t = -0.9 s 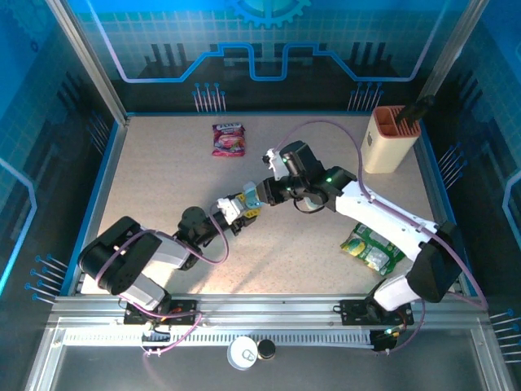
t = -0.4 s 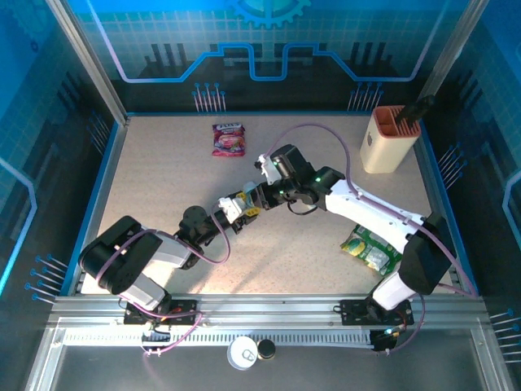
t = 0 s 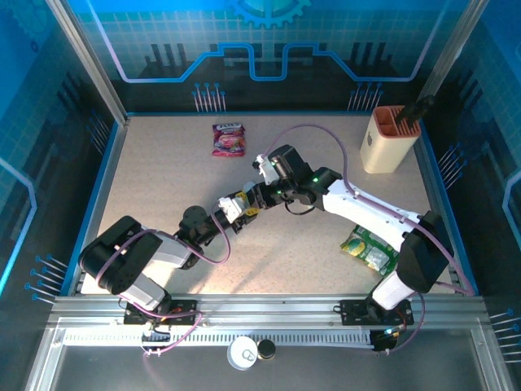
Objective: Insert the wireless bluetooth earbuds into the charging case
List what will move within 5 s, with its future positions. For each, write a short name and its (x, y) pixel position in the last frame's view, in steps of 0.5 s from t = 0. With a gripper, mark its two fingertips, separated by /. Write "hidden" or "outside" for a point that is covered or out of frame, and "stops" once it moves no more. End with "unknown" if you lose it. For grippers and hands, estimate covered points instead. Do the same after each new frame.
blue earbud charging case: (252, 199) (253, 197) (253, 197) (255, 196) (257, 196) (255, 194) (265, 196) (277, 214) (281, 224) stops
robot's left gripper: (254, 195)/(260, 204) (253, 195)/(259, 204) (252, 196)/(259, 204) (255, 195)/(261, 203) (259, 194)/(264, 204) (257, 192)/(262, 202) (251, 188)/(263, 212) (248, 210)/(259, 238) (251, 210)/(262, 236) (200, 180)/(227, 194) (177, 186)/(205, 190)
robot's right gripper: (250, 200)/(256, 197) (262, 190)/(267, 188) (252, 187)/(256, 185) (262, 188)/(277, 186) (259, 192)/(268, 195) (255, 195)/(260, 198) (264, 195)/(266, 196) (280, 217)/(283, 219) (280, 219)/(293, 224) (319, 181)/(346, 180) (338, 186)/(365, 184)

